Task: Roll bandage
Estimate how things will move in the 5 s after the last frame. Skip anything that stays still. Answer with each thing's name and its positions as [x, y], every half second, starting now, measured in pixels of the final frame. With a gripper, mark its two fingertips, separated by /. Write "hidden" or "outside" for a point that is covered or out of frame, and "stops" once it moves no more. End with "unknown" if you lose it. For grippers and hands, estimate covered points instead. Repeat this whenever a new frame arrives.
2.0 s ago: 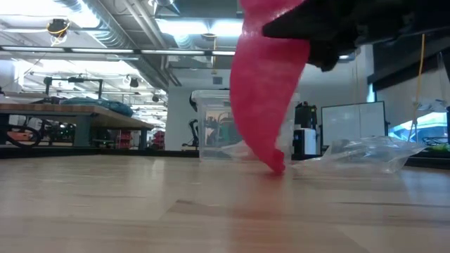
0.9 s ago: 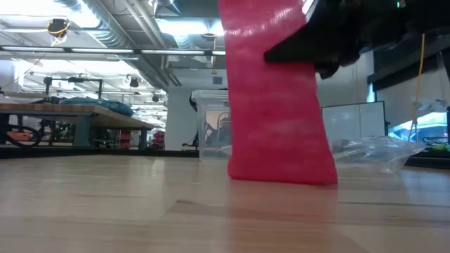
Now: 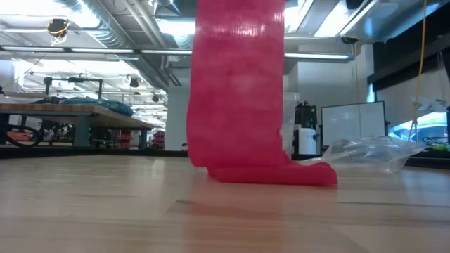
red bandage: [239, 88] [238, 88] [237, 88] [239, 87] [255, 84] [271, 80] [281, 75] [261, 68] [231, 73] [213, 78] [205, 81]
robot's right gripper: outside outside [258, 3]/[261, 23] [239, 7]/[239, 12] outside outside outside outside outside [231, 18]/[232, 19] [233, 3]/[239, 18]

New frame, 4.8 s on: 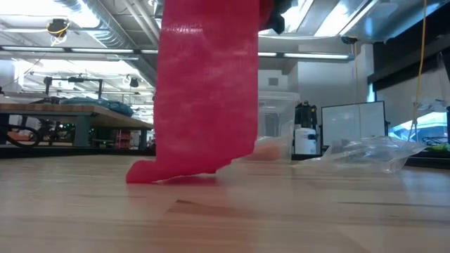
red bandage: [207, 81] [202, 81] [202, 79] [205, 78] [211, 77] [217, 76] hidden hidden hidden hidden hidden
robot's right gripper: [233, 27]/[236, 35] outside/[239, 6] outside outside outside [265, 17]/[262, 38] [236, 18]/[236, 21] outside outside [256, 27]/[260, 29] [268, 20]/[276, 33]

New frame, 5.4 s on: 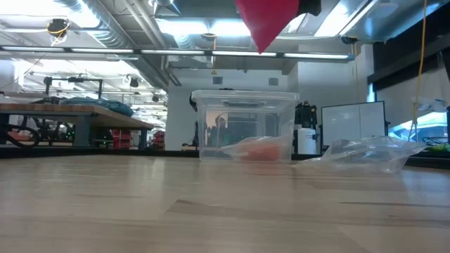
red bandage: [267, 11] [233, 40] [203, 82] [224, 88] [225, 96] [226, 98] [224, 98] [225, 98] [228, 98] stops
robot's right gripper: [273, 3]/[280, 23] outside/[274, 13] outside/[284, 8] outside [305, 16]/[300, 40] outside outside outside outside outside outside

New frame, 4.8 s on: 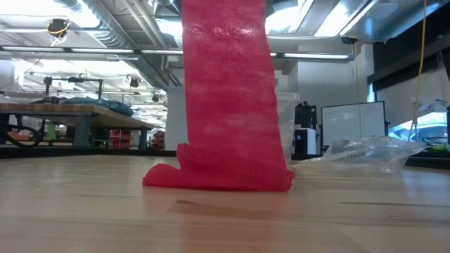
red bandage: [229, 98] [234, 97] [238, 87] [238, 74] [231, 58] [224, 49] [219, 52] [217, 52] [218, 50] [219, 48] [221, 47]
robot's right gripper: outside outside outside outside outside outside [224, 19]/[231, 33] outside/[247, 25] outside outside outside/[307, 23]

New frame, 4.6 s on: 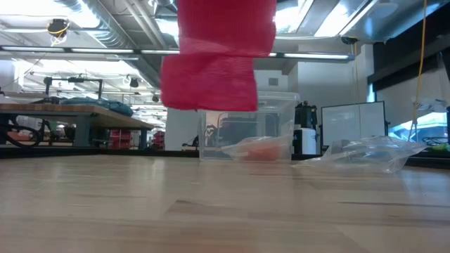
red bandage: [219, 48] [221, 47] [223, 47] [224, 46] [229, 25] [246, 7] [260, 19] [253, 53] [244, 78] [247, 79] [251, 78]
robot's right gripper: outside [310, 2]/[299, 34] outside/[276, 26] [273, 9]/[263, 36] outside outside [255, 13]/[256, 14] outside/[269, 21] outside outside outside/[252, 10]

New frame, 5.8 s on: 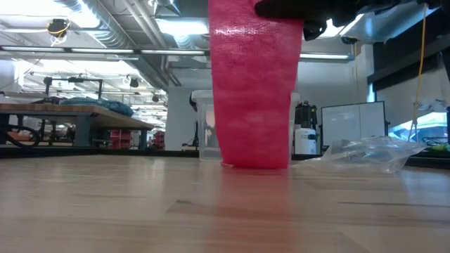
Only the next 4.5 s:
red bandage: [255, 76] [248, 78] [245, 81] [248, 77] [250, 76] [305, 77] hidden hidden hidden hidden
robot's right gripper: [255, 17]/[254, 17] [252, 7]/[252, 9] outside/[241, 1] [241, 11]/[239, 23] outside outside outside outside outside outside

